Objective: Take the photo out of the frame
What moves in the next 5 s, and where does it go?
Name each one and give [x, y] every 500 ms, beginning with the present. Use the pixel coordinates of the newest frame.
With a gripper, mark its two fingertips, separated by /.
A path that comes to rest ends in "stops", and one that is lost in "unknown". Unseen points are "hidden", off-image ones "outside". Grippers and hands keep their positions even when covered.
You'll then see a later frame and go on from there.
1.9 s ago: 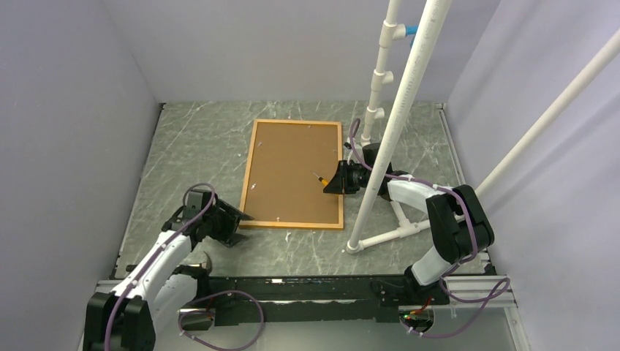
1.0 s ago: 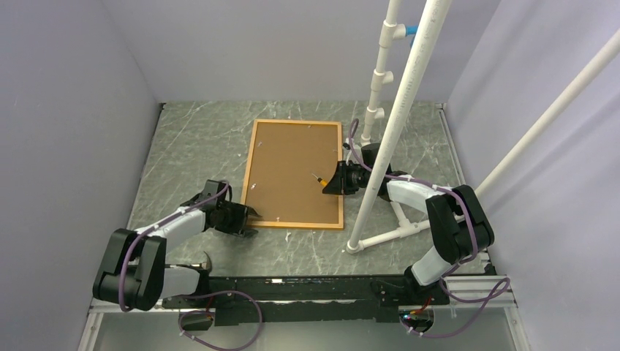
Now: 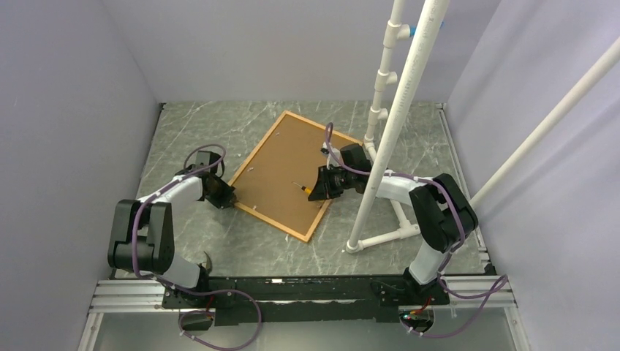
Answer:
wooden picture frame: [295, 173] [300, 203] [304, 203] [305, 199] [309, 195] stops
orange-handled screwdriver: [308, 191] [297, 195] [273, 200] [268, 204] [273, 197] [271, 198] [269, 196] [268, 192] [278, 189] [297, 190] [310, 189]
white pipe stand with blue tap: [403, 143] [403, 143] [395, 142] [389, 142] stops
robot's left gripper: [235, 203]/[235, 202] [230, 199]/[231, 199] [236, 190]/[237, 190] [239, 187]/[239, 186] [245, 177]/[245, 176] [247, 175]/[247, 174] [247, 175]/[248, 174] [248, 173]/[249, 173] [248, 173]/[249, 173] [243, 181]/[255, 174] [254, 229]/[264, 222]
robot's right gripper: [310, 198]/[312, 198] [298, 203]/[300, 203] [273, 208]/[274, 208] [269, 212]/[271, 211] [276, 203]/[278, 203] [273, 205]/[275, 205] [270, 203]/[272, 203] [269, 199]/[271, 200] [274, 188]/[276, 188] [300, 190]/[302, 190] [310, 197]/[312, 197]

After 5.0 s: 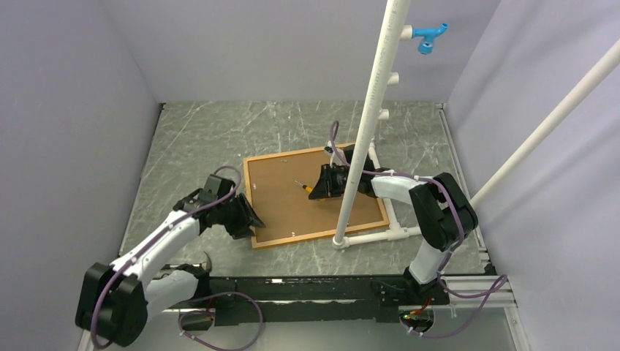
wooden picture frame: [311, 193] [311, 193] [311, 193] [308, 188] [301, 179] [297, 175] stops
orange-handled screwdriver: [310, 189] [311, 188] [310, 188] [304, 191] [291, 196] [282, 200] [274, 198] [267, 192] [271, 187] [299, 195] [313, 202]
robot's left gripper: [255, 233]/[264, 225] [258, 253]/[265, 241] [261, 252]/[266, 240] [252, 238]/[255, 230] [229, 205]/[233, 200] [223, 188]/[227, 184] [223, 183]/[227, 179] [224, 182]/[227, 179] [224, 182]/[227, 178] [225, 182]/[233, 174] [260, 214]/[270, 201]
robot's right gripper: [310, 197]/[312, 196] [312, 195]/[314, 194] [310, 194]/[312, 194] [310, 197]/[312, 197] [296, 202]/[298, 202] [283, 207]/[285, 206] [274, 206]/[276, 205] [268, 198]/[270, 197] [270, 193]/[272, 193] [302, 188]/[304, 188] [313, 207]/[315, 207]

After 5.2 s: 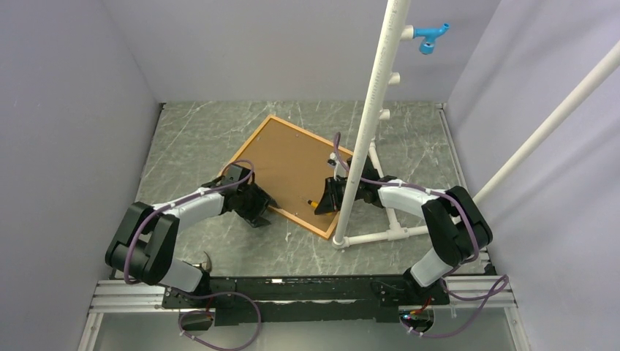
wooden picture frame: [294, 173] [295, 172] [294, 168] [287, 161] [286, 160] stops
orange-handled screwdriver: [317, 206] [316, 208] [310, 210] [292, 207] [282, 203] [282, 194] [292, 188] [311, 188] stops
robot's left gripper: [270, 221]/[279, 207] [275, 214]/[280, 206] [269, 199]/[269, 199] [252, 186]/[252, 186] [253, 185]/[253, 185] [254, 185]/[254, 184] [253, 184]/[254, 184] [243, 177]/[244, 177] [228, 177]/[241, 169] [248, 206]/[257, 199] [250, 206]/[252, 205]
robot's right gripper: [316, 212]/[318, 211] [317, 212]/[319, 212] [312, 220]/[314, 219] [293, 212]/[295, 211] [284, 211]/[286, 211] [279, 202]/[281, 202] [296, 184]/[298, 185] [311, 194]/[313, 194] stops

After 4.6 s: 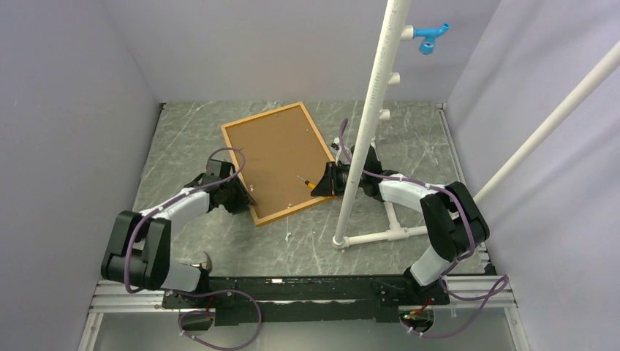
wooden picture frame: [281, 161] [281, 159] [280, 160] [286, 171] [288, 174] [288, 174] [289, 173] [291, 173] stops
orange-handled screwdriver: [312, 185] [312, 186] [312, 186] [311, 188] [311, 188] [310, 189] [306, 192] [294, 199] [283, 206] [273, 210] [276, 206]
robot's left gripper: [249, 207]/[255, 203] [250, 205]/[252, 204] [239, 198]/[242, 198] [232, 204]/[238, 204] [227, 207]/[247, 193] [246, 234]/[253, 209] [253, 230]/[255, 221] [250, 213]/[251, 212] [241, 201]/[241, 201] stops
robot's right gripper: [312, 193]/[314, 193] [312, 194]/[314, 194] [312, 195]/[314, 194] [312, 196]/[314, 196] [312, 196]/[314, 196] [312, 196]/[314, 196] [308, 200]/[310, 200] [300, 205]/[301, 204] [283, 217]/[285, 216] [275, 217]/[277, 216] [270, 212]/[273, 211]

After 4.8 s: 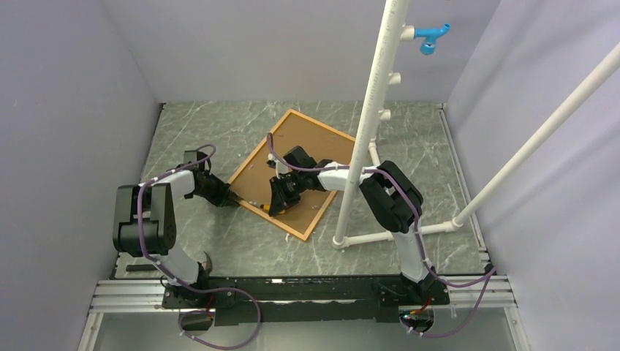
orange-handled screwdriver: [268, 208] [293, 202] [318, 195] [364, 185] [402, 187] [412, 195] stops
robot's left gripper: [241, 201]/[241, 201] [240, 203]/[242, 199] [233, 201]/[246, 184] [248, 175]/[262, 163] [267, 145]/[284, 140] [267, 156]/[283, 151] [268, 157]/[284, 152] [270, 157]/[285, 152] [274, 160]/[290, 155] stops
robot's right gripper: [271, 214]/[273, 213] [276, 198]/[278, 197] [319, 190]/[321, 191] [353, 191]/[356, 191] [404, 193]/[407, 194] [411, 195]/[415, 197] [409, 197]/[416, 201] [383, 168]/[399, 173] [334, 184]/[346, 190] [329, 186]/[337, 192] [330, 186]/[334, 190]

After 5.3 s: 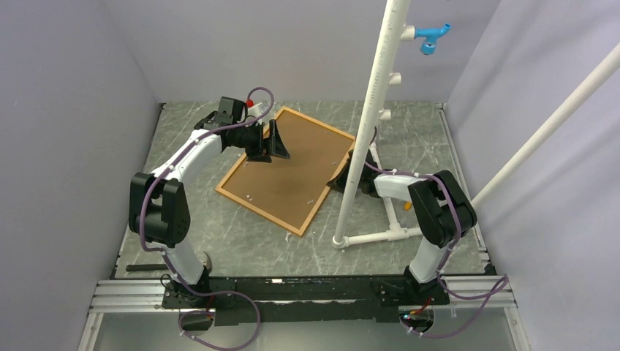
wooden picture frame: [290, 169] [288, 170] [288, 170] [288, 170] [287, 169] [285, 169] [279, 173] stops
white pipe stand with blue tap: [389, 142] [389, 142] [389, 142] [389, 142] [389, 142] [389, 142] [389, 142] [390, 142] [394, 143] [402, 144] [404, 144]
robot's left gripper: [273, 161]/[290, 156] [280, 169]/[300, 171] [271, 210]/[292, 213] [269, 214]/[290, 218] [265, 217]/[286, 222] [263, 217]/[285, 221] [262, 219]/[285, 227] [273, 218]/[297, 233] [281, 220]/[299, 239] [281, 221]/[292, 237] [280, 220]/[288, 233]
robot's right gripper: [330, 186]/[330, 186] [329, 188]/[330, 188] [323, 180]/[330, 185] [321, 185]/[331, 191] [326, 187]/[327, 188] [325, 187]/[326, 187] [321, 190]/[322, 190] stops

